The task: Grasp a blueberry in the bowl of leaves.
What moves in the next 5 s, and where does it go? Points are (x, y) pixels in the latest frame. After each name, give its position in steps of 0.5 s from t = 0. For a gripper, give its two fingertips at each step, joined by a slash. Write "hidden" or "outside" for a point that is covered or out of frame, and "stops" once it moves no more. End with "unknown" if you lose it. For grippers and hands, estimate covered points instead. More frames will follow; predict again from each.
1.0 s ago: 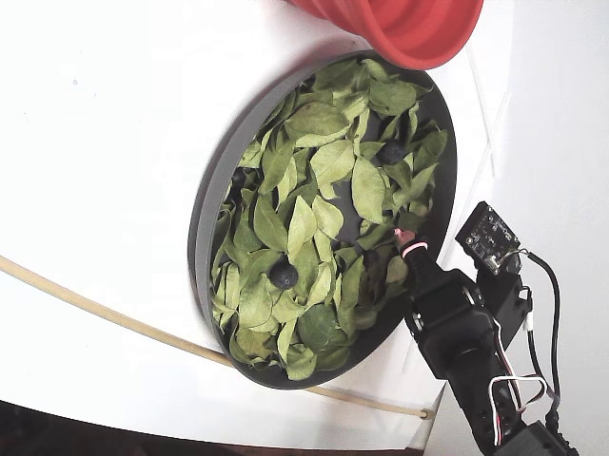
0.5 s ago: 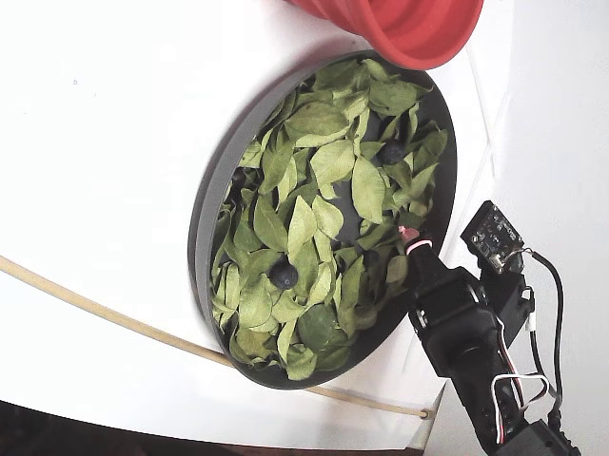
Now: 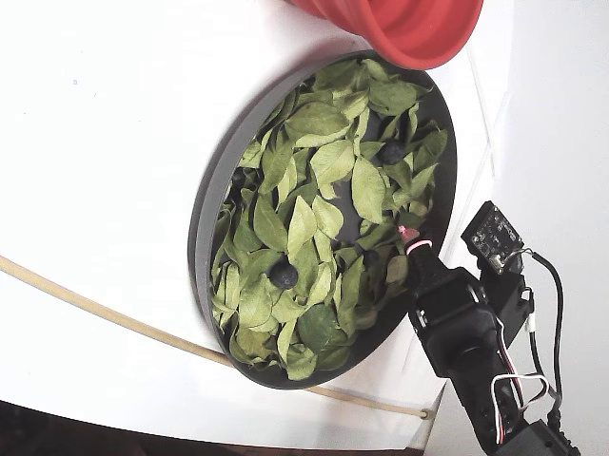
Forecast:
gripper: (421, 259)/(417, 247) (402, 268)/(398, 256) (393, 267)/(389, 254) (391, 266)/(387, 253) (390, 266)/(387, 253) (377, 269)/(374, 256) (370, 269)/(367, 258) (359, 275)/(358, 266) (345, 286)/(343, 275) (337, 287)/(334, 277) (336, 286)/(335, 282)

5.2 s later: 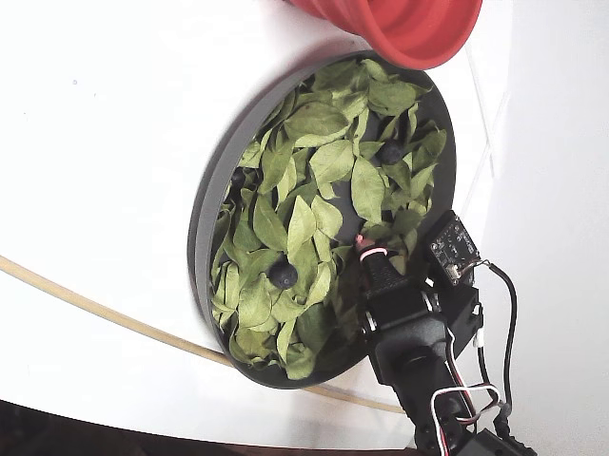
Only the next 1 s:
gripper: (336, 286)/(335, 284) (352, 281)/(352, 279) (364, 274)/(363, 272)

